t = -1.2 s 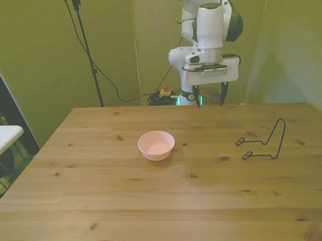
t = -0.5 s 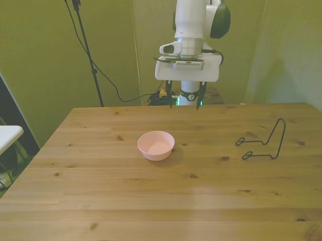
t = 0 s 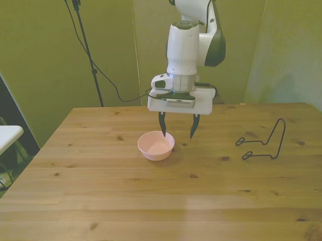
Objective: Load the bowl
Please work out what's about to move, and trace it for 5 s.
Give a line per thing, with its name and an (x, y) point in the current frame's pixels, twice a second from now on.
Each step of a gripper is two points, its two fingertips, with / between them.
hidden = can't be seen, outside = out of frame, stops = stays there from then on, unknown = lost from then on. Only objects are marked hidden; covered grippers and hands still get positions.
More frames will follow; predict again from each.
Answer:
pink bowl: (156, 146) (156, 146) (156, 146) (153, 145) (156, 139) (186, 133) (230, 129) (258, 127) (265, 129) (266, 133) (266, 137)
gripper: (166, 133)/(189, 135) (163, 145)/(185, 148) (161, 145)/(180, 148) (164, 146)/(172, 147) (168, 142)/(168, 142) (204, 107)/(204, 107) (242, 108)/(242, 108) (271, 113)/(271, 113) (275, 114)/(275, 114) (276, 119)/(276, 119) (273, 123)/(273, 123)

